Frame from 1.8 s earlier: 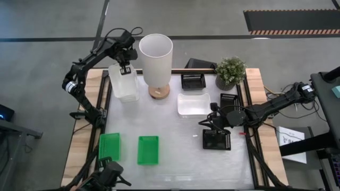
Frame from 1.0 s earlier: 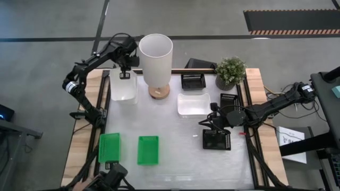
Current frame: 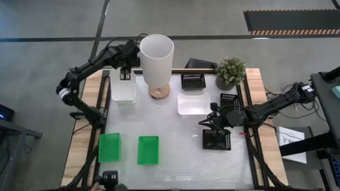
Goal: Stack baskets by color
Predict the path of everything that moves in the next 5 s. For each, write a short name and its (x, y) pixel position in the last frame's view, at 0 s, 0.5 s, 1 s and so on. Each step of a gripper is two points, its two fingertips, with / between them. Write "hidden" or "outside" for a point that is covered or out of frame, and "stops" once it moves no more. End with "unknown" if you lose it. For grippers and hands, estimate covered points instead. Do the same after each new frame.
robot's left gripper: (128, 62)/(128, 67) (125, 74)/(125, 80) (128, 90)/(132, 93) (129, 90)/(134, 92) (133, 90)/(135, 91) (135, 88)/(138, 89) (134, 89)/(137, 90) (135, 91)/(135, 91) (131, 91)/(131, 91) (130, 89)/(130, 89) (127, 86)/(127, 86)

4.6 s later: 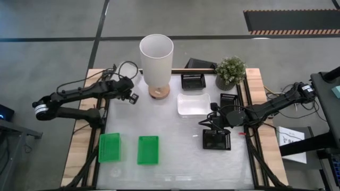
white plastic basket: (124, 81) (121, 81) (119, 82) (117, 83) (117, 83) (118, 85) stops
robot's left gripper: (130, 90)/(130, 90) (128, 85)/(128, 85) (125, 88)/(125, 88) (126, 88)/(126, 88) (126, 89)/(126, 89) (126, 89)/(127, 90) (129, 90)/(133, 91) (145, 104)/(148, 107) (154, 124)/(154, 129) (133, 144)/(136, 147) (117, 148)/(121, 150)
robot's right gripper: (198, 123)/(198, 123) (198, 123)/(198, 123) (199, 124)/(199, 124) (199, 124)/(199, 124) (199, 124)/(199, 124) (199, 124)/(199, 124) (199, 124)/(199, 124) (199, 124)/(199, 124) (196, 132)/(196, 132) stops

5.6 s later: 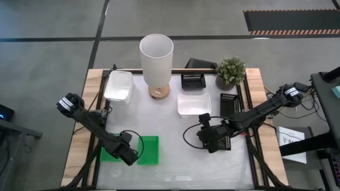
green plastic basket: (111, 147) (114, 144) (139, 139) (142, 143) (145, 147) (147, 149) (147, 149) (150, 147) (152, 148) stops
robot's left gripper: (122, 151)/(124, 152) (122, 151)/(122, 151) (145, 148)/(145, 148) (150, 153)/(150, 153) (148, 154)/(152, 158) (117, 149)/(120, 153) (127, 154)/(127, 154) (137, 163)/(137, 163) (145, 153)/(145, 154) (144, 153)/(144, 153) (155, 138)/(155, 139)

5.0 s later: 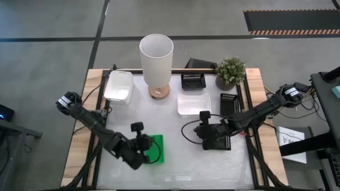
black plastic basket: (193, 81) (193, 81) (193, 81) (193, 81) (193, 81) (193, 81) (194, 79) (201, 84) (221, 102) (231, 108) (232, 107)
robot's left gripper: (155, 138)/(155, 139) (157, 122)/(157, 122) (147, 101)/(147, 102) (142, 95)/(142, 96) stops
robot's right gripper: (193, 130)/(193, 130) (192, 114)/(192, 114) (194, 86)/(194, 85) (190, 87)/(191, 81) (188, 88)/(188, 84) (189, 89)/(189, 87) (189, 85)/(189, 85) (188, 84)/(188, 84) (209, 99)/(209, 99) (223, 105)/(223, 105) (224, 98)/(224, 98)

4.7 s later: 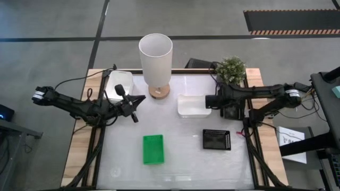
robot's right gripper: (224, 102)/(224, 102) (223, 98)/(223, 98) (221, 100)/(223, 100) (220, 100)/(223, 100) (221, 102)/(222, 102) (221, 102)/(225, 102) (210, 111)/(212, 110) (208, 134)/(209, 131) (212, 134)/(213, 129) (214, 132)/(214, 131) (212, 130)/(212, 130)

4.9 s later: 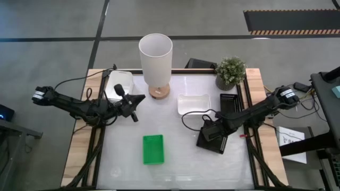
black plastic basket: (212, 140) (221, 119) (226, 105) (226, 105) (227, 105) (228, 105) stops
robot's left gripper: (144, 95)/(145, 95) (144, 95)/(145, 95) (144, 95)/(145, 95) (144, 95)/(145, 95) (144, 95)/(145, 95) (144, 95)/(145, 95) (144, 95)/(145, 95) (158, 108)/(158, 108) (180, 121)/(180, 121) (189, 122)/(189, 124) (190, 119)/(191, 125)
robot's right gripper: (212, 132)/(212, 132) (217, 117)/(217, 117) (235, 103)/(235, 103) (234, 102)/(235, 102) (234, 101)/(236, 101) (232, 103)/(236, 102) (217, 103)/(217, 102) (205, 107)/(205, 107) (197, 126)/(197, 126) (197, 129)/(198, 124) (200, 131)/(200, 124)

